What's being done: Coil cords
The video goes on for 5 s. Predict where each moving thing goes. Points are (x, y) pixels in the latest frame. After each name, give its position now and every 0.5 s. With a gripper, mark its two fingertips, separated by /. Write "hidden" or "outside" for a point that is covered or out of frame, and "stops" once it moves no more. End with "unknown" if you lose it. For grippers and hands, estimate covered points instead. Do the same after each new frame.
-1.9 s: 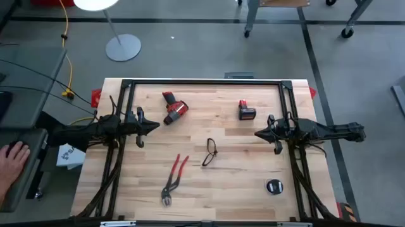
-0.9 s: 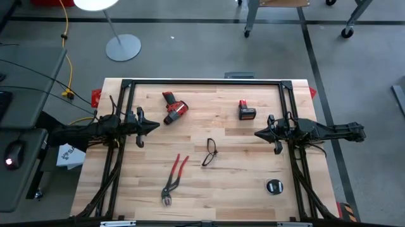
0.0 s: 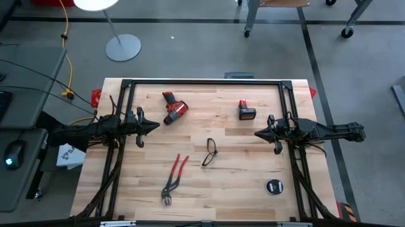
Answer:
black cord spool: (274, 187) (274, 187) (274, 187) (274, 187) (274, 187) (274, 187) (274, 187) (272, 187) (264, 189) (255, 190) (251, 191)
white cord: (273, 187) (273, 187) (273, 187) (273, 187) (273, 187) (273, 187) (273, 187) (271, 187) (263, 189) (255, 191) (251, 192)
robot's left gripper: (159, 125)/(159, 125) (159, 125)/(159, 125) (159, 125)/(159, 125) (159, 125)/(159, 125) (159, 125)/(159, 125) (159, 125)/(159, 125) (159, 125)/(159, 126) (159, 125)/(159, 126) (159, 123)/(159, 123) (163, 127)/(163, 128) (173, 147)/(173, 148)
robot's right gripper: (254, 134)/(254, 134) (254, 134)/(254, 134) (254, 134)/(254, 134) (254, 134)/(254, 134) (254, 134)/(254, 134) (257, 125)/(257, 125) (249, 149)/(249, 149) (280, 184)/(280, 184) (288, 189)/(288, 189) (248, 174)/(248, 174) (253, 179)/(253, 179)

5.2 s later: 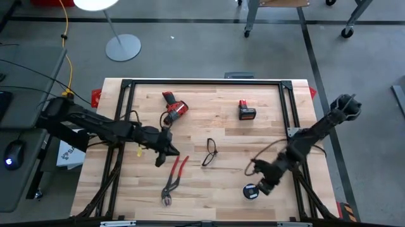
black cord spool: (251, 191) (251, 191) (250, 193) (248, 196) (238, 185) (219, 151) (206, 100) (199, 97) (197, 94) stops
white cord: (251, 192) (251, 192) (250, 194) (248, 197) (238, 186) (219, 151) (206, 100) (199, 97) (197, 94) stops
robot's left gripper: (179, 154)/(179, 154) (184, 151)/(184, 152) (183, 154)/(183, 155) (182, 155)/(182, 155) (188, 151)/(188, 152) (184, 115)/(184, 116) (179, 99)/(179, 101) (187, 102)/(188, 113) (189, 96)/(191, 108) (193, 100)/(194, 108) (194, 98)/(195, 100)
robot's right gripper: (263, 192)/(263, 192) (256, 185)/(262, 184) (253, 187)/(258, 185) (249, 193)/(254, 191) (244, 197)/(245, 196) (217, 146)/(217, 146) (208, 103)/(209, 102) (202, 95)/(202, 95) stops

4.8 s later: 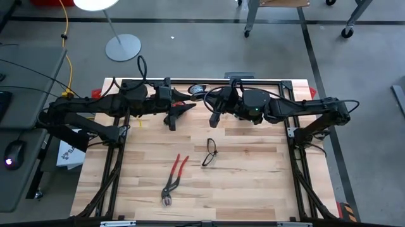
black cord spool: (197, 92) (197, 91) (189, 108) (169, 146) (181, 133) (184, 73) (184, 83) (185, 99) stops
white cord: (197, 92) (197, 91) (189, 109) (173, 148) (182, 136) (181, 91) (183, 92) (185, 103) (186, 106) (187, 107) (188, 109)
robot's left gripper: (194, 99)/(195, 105) (193, 98)/(194, 98) (182, 114)/(182, 114) (161, 153)/(161, 153) (179, 137)/(179, 137) (178, 68)/(178, 68) (179, 89)/(179, 89) (178, 106)/(178, 106) stops
robot's right gripper: (200, 94)/(200, 93) (198, 98)/(200, 95) (206, 105)/(209, 96) (208, 119)/(210, 111) (209, 129)/(210, 121) (207, 126)/(207, 118) (203, 114)/(204, 106) (201, 115)/(203, 106) (191, 113)/(194, 105) (190, 108)/(191, 107) (189, 111)/(190, 107)

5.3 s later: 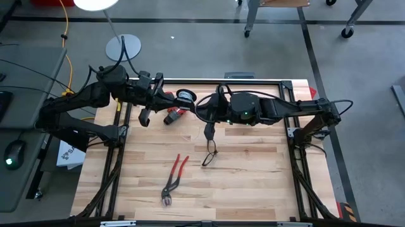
black cord spool: (185, 98) (206, 136) (217, 132) (228, 126) (232, 123) (232, 124) (232, 125) (231, 125) (231, 125) (231, 126) (228, 130)
white cord: (188, 109) (203, 123) (214, 117) (224, 109) (228, 108) (228, 114) stops
robot's left gripper: (178, 104)/(178, 104) (174, 101)/(174, 107) (175, 118)/(177, 125) (183, 118)/(185, 123) (212, 114)/(215, 120) (213, 125)/(213, 132) (221, 126)/(221, 133) (223, 125)/(224, 131) (225, 124)/(225, 129) (225, 125)/(225, 126) (221, 124)/(221, 124)
robot's right gripper: (191, 109)/(191, 109) (205, 107)/(205, 107) (206, 102)/(206, 102) (227, 86)/(227, 86) (231, 94)/(231, 94) (236, 93)/(236, 93) (237, 92)/(237, 92) (237, 91)/(237, 91) (237, 91)/(237, 91) (237, 91)/(237, 91) (241, 88)/(240, 84)

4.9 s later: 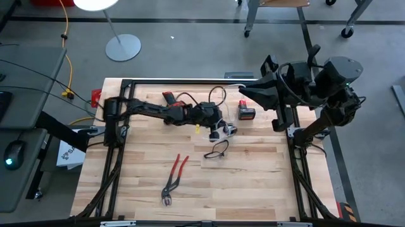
black cord spool: (230, 130) (218, 129) (205, 128) (190, 127) (164, 134) (153, 138) (146, 142) (142, 145) (141, 145) (140, 146) (144, 147)
white cord: (226, 116) (217, 113) (208, 110) (182, 103) (141, 98) (130, 99) (128, 101) (127, 102) (127, 102) stops
robot's left gripper: (224, 124)/(224, 124) (204, 110)/(204, 110) (186, 78)/(186, 78) (158, 46)/(158, 46) (117, 30)/(117, 30) (111, 36)/(111, 36) (108, 36)/(108, 36) (109, 37)/(109, 37) (110, 35)/(110, 35) (113, 35)/(113, 35) (114, 36)/(114, 36)
robot's right gripper: (240, 89)/(239, 86) (249, 81)/(253, 72) (257, 85)/(261, 78) (247, 94)/(252, 87) (214, 109)/(216, 102) (181, 132)/(180, 126) (161, 143)/(161, 137) (153, 138)/(154, 132) (150, 137)/(151, 131) (147, 142)/(147, 139) (143, 145)/(143, 141)

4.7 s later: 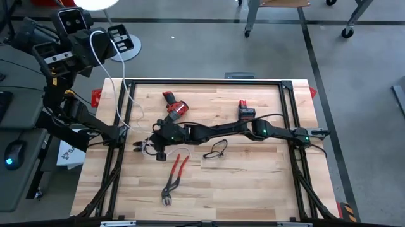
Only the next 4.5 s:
black cord spool: (140, 146) (146, 148) (149, 152) (166, 145) (182, 139) (197, 135) (209, 132) (220, 130) stops
white cord: (130, 103) (130, 104) (131, 105) (154, 106) (177, 106) (195, 115) (208, 131) (219, 147) (218, 153) (216, 153)
robot's left gripper: (113, 35)/(113, 35) (114, 36)/(114, 36) (116, 38)/(116, 38) (124, 57)/(124, 58) (136, 71)/(136, 72) (168, 87)/(168, 89) (164, 76)/(167, 81) (157, 80)/(161, 87) (163, 93)/(166, 99) (182, 107)/(184, 113)
robot's right gripper: (145, 144)/(145, 140) (141, 148)/(141, 144) (139, 156)/(139, 153) (139, 143)/(139, 143) (189, 114)/(189, 114) (219, 111)/(219, 111) (209, 106)/(210, 99) (224, 95)/(228, 83) (231, 129)/(237, 121) (229, 132)/(236, 126)

